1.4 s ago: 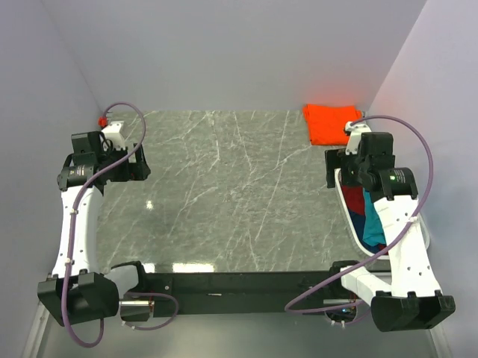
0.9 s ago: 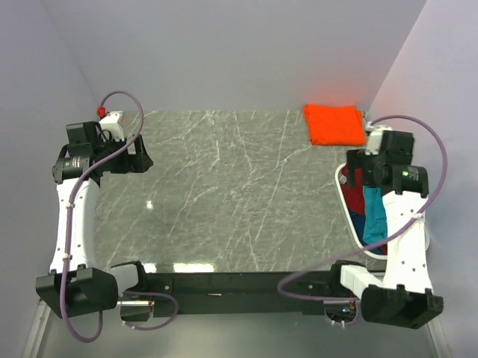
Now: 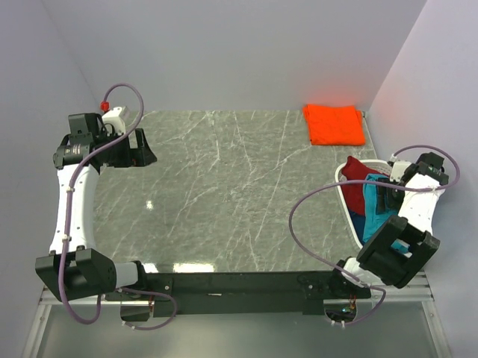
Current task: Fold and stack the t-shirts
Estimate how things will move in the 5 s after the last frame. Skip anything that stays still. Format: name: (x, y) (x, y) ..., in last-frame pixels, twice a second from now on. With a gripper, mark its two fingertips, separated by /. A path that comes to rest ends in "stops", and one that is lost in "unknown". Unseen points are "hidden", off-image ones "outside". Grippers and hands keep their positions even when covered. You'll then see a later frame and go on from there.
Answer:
teal t-shirt: (383, 213) (337, 185) (291, 157) (247, 145) (221, 186) (221, 186) (221, 182) (221, 155) (220, 135) (222, 213) (223, 219)
robot's left gripper: (133, 159)/(156, 158) (136, 160)/(159, 159) (139, 160)/(161, 159) (138, 158)/(160, 160) (160, 180)/(174, 185) (161, 188)/(175, 191) (167, 170)/(180, 171) (174, 163)/(174, 163) (152, 138)/(152, 138) (148, 198)/(156, 208) (190, 165)/(199, 172)
robot's right gripper: (378, 213)/(395, 214) (404, 193)/(404, 193) (358, 111)/(358, 111) (294, 142)/(311, 130) (291, 179)/(305, 172) (279, 183)/(291, 179) (283, 184)/(292, 180) (287, 176)/(287, 176) (296, 139)/(296, 139) (298, 192)/(309, 182) (301, 186)/(313, 182)

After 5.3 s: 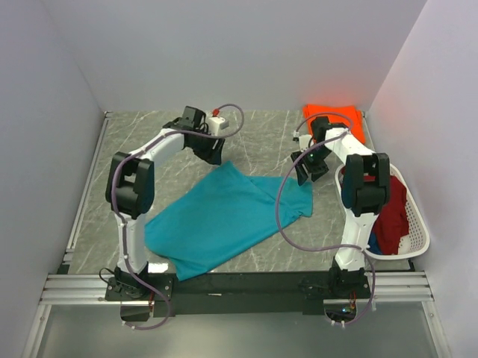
teal t-shirt: (223, 219) (223, 219) (223, 219) (223, 182) (223, 144) (228, 136) (239, 150) (245, 187) (242, 192) (237, 198) (233, 203)
robot's left gripper: (212, 158)/(221, 164) (228, 164)/(234, 169) (224, 164)/(224, 164) (173, 106)/(173, 106) (136, 96)/(136, 96) (118, 83)/(118, 83) (94, 117)/(94, 117) (103, 127)/(103, 127) (151, 165)/(151, 165) (161, 151)/(161, 151) (160, 151)/(160, 151)
robot's right gripper: (300, 185)/(312, 181) (301, 186)/(311, 183) (304, 184)/(304, 184) (324, 132)/(324, 132) (342, 103)/(342, 103) (360, 78)/(360, 78) (388, 117)/(388, 117) (392, 90)/(392, 90) (304, 132)/(304, 132) (295, 128)/(295, 128) (292, 132)/(292, 132)

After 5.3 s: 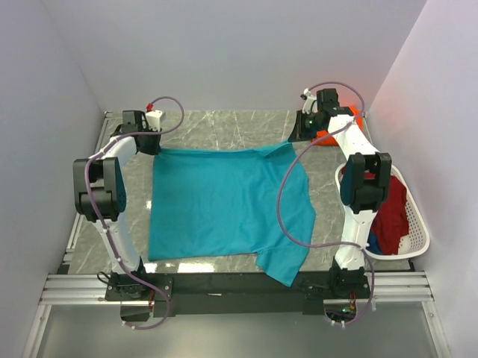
teal t-shirt: (233, 205) (232, 208) (232, 214) stops
robot's left gripper: (160, 150)/(160, 150) (156, 151)/(156, 151) (155, 167)/(155, 167) (152, 172)/(152, 172) (139, 179)/(145, 187) (146, 182)/(153, 187) (163, 188)/(170, 193) (154, 192)/(159, 194) (143, 172)/(151, 173) (146, 179)/(154, 179) (146, 178)/(154, 177)
robot's right gripper: (289, 140)/(289, 140) (287, 148)/(287, 148) (286, 175)/(286, 175) (286, 182)/(286, 182) (284, 186)/(294, 186) (283, 175)/(291, 176) (284, 185)/(292, 185) (291, 189)/(298, 189) (286, 154)/(295, 155) (282, 162)/(291, 164) (285, 169)/(293, 171)

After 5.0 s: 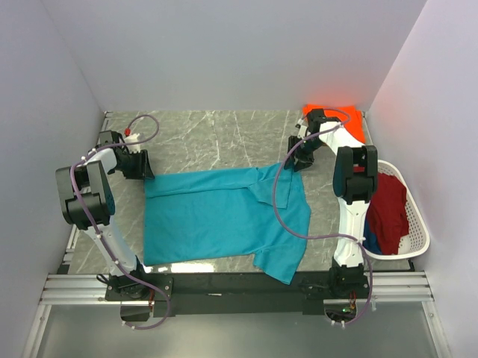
robot's left gripper: (146, 178)/(154, 177) (149, 178)/(152, 177) (156, 159)/(166, 164) (233, 181)/(236, 194) (266, 193)/(265, 205) (267, 194)/(265, 205) (266, 194)/(266, 198) (264, 193)/(264, 193) (266, 192)/(266, 194) (255, 199)/(254, 206) (215, 188)/(219, 193)
robot's right gripper: (285, 168)/(294, 171) (287, 170)/(287, 170) (290, 177)/(290, 177) (290, 176)/(290, 176) (290, 177)/(290, 177) (290, 177)/(290, 177) (290, 177)/(290, 177) (290, 177)/(290, 177) (291, 179)/(291, 179) (292, 180)/(295, 181) (283, 179)/(286, 179)

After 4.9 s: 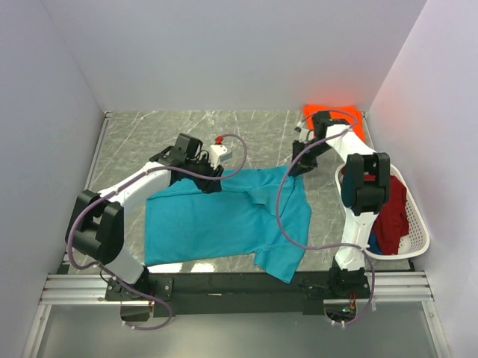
robot's left gripper: (217, 184)/(221, 190) (179, 179)/(185, 180) (159, 186)/(165, 186) (158, 187)/(165, 187) (157, 187)/(163, 187) (153, 187)/(160, 187) (152, 187)/(158, 187) (144, 191)/(151, 190) (145, 196)/(153, 194) (149, 196)/(153, 195) (149, 197)/(149, 197)
robot's right gripper: (288, 176)/(291, 176) (250, 188)/(254, 183) (255, 198)/(260, 192) (254, 203)/(259, 197) (258, 204)/(258, 204) (255, 202)/(255, 202) (258, 207)/(261, 204) (288, 196)/(293, 194) (287, 189)/(294, 189) (288, 188)/(292, 189) (292, 188)/(292, 188)

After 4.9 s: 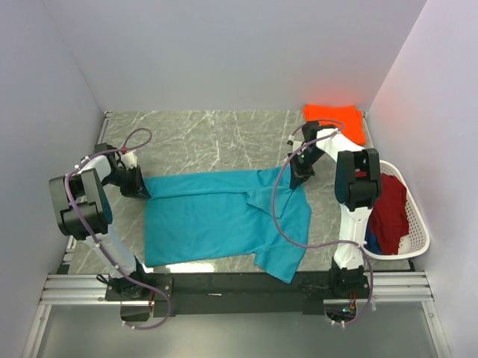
teal t-shirt: (231, 219) (231, 219) (232, 219) (232, 218) (232, 217) (232, 217) (232, 206) (230, 196) stops
robot's left gripper: (149, 197)/(150, 197) (149, 197)/(149, 197) (141, 178)/(148, 177) (154, 184)/(160, 183) (151, 183)/(157, 181) (152, 177)/(160, 176) (156, 189)/(163, 188) (154, 167)/(165, 166) (130, 147)/(154, 158) (153, 205)/(166, 220) (155, 216)/(164, 231)
robot's right gripper: (291, 188)/(291, 188) (292, 188)/(292, 188) (289, 172)/(295, 172) (285, 174)/(291, 173) (293, 175)/(300, 173) (284, 169)/(292, 166) (286, 180)/(292, 177) (282, 160)/(294, 155) (287, 214)/(295, 199) (288, 258)/(290, 242) (286, 248)/(289, 236)

